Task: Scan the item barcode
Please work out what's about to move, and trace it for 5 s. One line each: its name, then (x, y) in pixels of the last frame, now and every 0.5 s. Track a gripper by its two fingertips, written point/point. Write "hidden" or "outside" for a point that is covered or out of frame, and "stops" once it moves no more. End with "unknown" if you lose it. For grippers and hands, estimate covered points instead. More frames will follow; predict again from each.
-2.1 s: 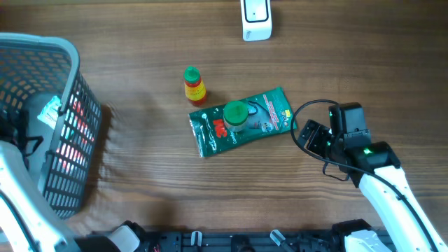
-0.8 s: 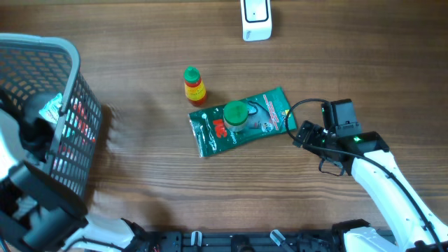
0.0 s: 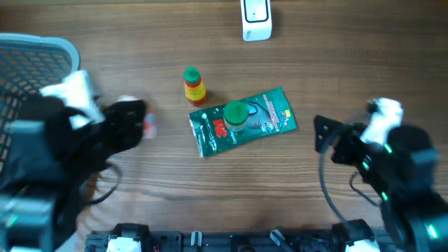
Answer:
small red and white packet: (142, 120) (233, 136) (246, 147) stops
light teal wipes pack: hidden (53, 113) (53, 113) (53, 113) (53, 113) (53, 113) (53, 113) (53, 113) (32, 92) (91, 82) (133, 99)
dark green 3M glove pouch: (242, 122) (242, 122) (246, 112) stops
robot's left gripper: (136, 108)/(148, 103) (229, 123)/(241, 120) (235, 137)/(258, 132) (202, 96)/(240, 88) (23, 116)/(48, 75) (19, 137)/(33, 100) (42, 134)/(62, 108) (62, 128)/(70, 117) (40, 116)/(40, 116) (95, 87)/(96, 87) (139, 110)/(139, 110)
robot's right gripper: (318, 119)/(353, 125) (335, 137)/(372, 138) (335, 138)/(371, 139) (333, 141)/(370, 143) (332, 142)/(367, 146) (320, 135)/(349, 147) (306, 119)/(334, 134) (299, 114)/(325, 129) (295, 116)/(320, 129) (292, 117)/(318, 131) (281, 128)/(307, 141)

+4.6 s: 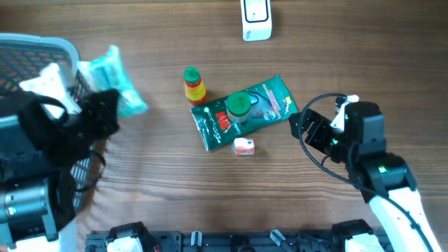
light teal wipes pack: (114, 83) (138, 103) (173, 119) (192, 141) (193, 153) (190, 155) stops
red stick sachet: hidden hidden (78, 125) (78, 125) (78, 125) (78, 125) (78, 125) (78, 125) (77, 126) (48, 118) (100, 101)
robot's left gripper: (116, 93)/(116, 93) (140, 112)/(141, 111) (160, 127)/(161, 126) (206, 144)/(207, 144) (199, 135)/(221, 134) (66, 81)/(103, 57) outside/(10, 84) (41, 119)/(64, 98) (62, 129)/(88, 115) (58, 132)/(58, 132) (65, 76)/(66, 76)
robot's right gripper: (290, 117)/(316, 133) (283, 130)/(310, 142) (337, 126)/(370, 137) (340, 128)/(374, 141) (340, 130)/(373, 143) (340, 130)/(373, 143) (338, 124)/(368, 141) (327, 115)/(356, 135) (327, 114)/(356, 134) (327, 113)/(356, 133) (323, 114)/(352, 133)

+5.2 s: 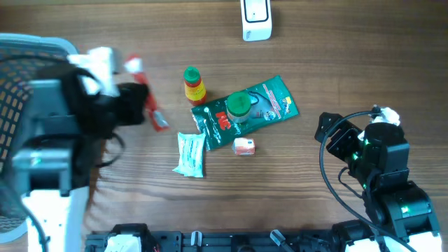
red stick sachet: (146, 93) (194, 124) (223, 143) stops
robot's left gripper: (151, 89)/(151, 89) (222, 134)/(222, 134) (195, 127)/(226, 127) (59, 58)/(109, 51) (50, 169)/(108, 161) (89, 195)/(137, 191) (92, 199)/(138, 194) stops
robot's right gripper: (322, 116)/(351, 135) (322, 121)/(351, 140) (322, 123)/(351, 142) (320, 123)/(349, 142) (320, 122)/(346, 143) (316, 133)/(343, 155) (285, 137)/(312, 153) (269, 135)/(292, 149) (264, 134)/(285, 147) (239, 148)/(268, 147) (236, 155)/(256, 131)

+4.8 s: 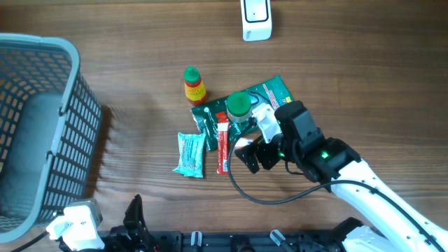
small red and white packet: (244, 146) (244, 146) (264, 141) (289, 136) (242, 162) (217, 158) (217, 158) (217, 158) (215, 161) (224, 151) (228, 166)
red stick sachet: (223, 143) (223, 143) (223, 143) (223, 143) (223, 143) (223, 143) (223, 143) (223, 143) (223, 143) (231, 143) (232, 143)
robot's right gripper: (237, 153)/(261, 133) (234, 155)/(251, 134) (253, 134)/(256, 133) (300, 128)/(302, 130) (254, 154)/(254, 154) (250, 134)/(263, 143) (223, 151)/(236, 156) (220, 153)/(235, 159) (223, 158)/(224, 158) (234, 146)/(235, 146) (238, 163)/(239, 164)

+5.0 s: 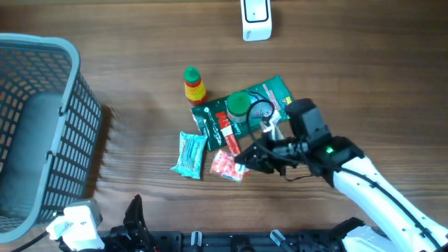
small red and white packet: (228, 166) (232, 170) (262, 141) (310, 75) (294, 22) (266, 2) (262, 2) hidden hidden hidden hidden
robot's right gripper: (237, 162)/(237, 162) (242, 168)/(242, 169) (270, 137)/(271, 138) (331, 77)/(332, 78) (302, 24)/(303, 24) outside outside outside outside (421, 19)/(421, 53) (272, 60)/(288, 93)

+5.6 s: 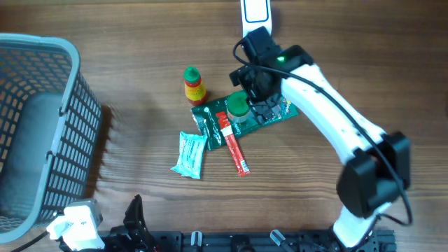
small jar with green lid: (239, 107) (238, 109) (251, 110) (262, 103) (259, 104) (258, 104) (264, 108) (269, 112) stops
robot's right gripper: (236, 87)/(255, 117) (233, 99)/(247, 114) (251, 99)/(272, 100) (251, 104)/(274, 93) (252, 78)/(285, 92) (257, 83)/(270, 113) (251, 101)/(268, 112) (256, 111)/(286, 105) (254, 90)/(286, 103) (255, 102)/(280, 115) (258, 107)/(277, 116)

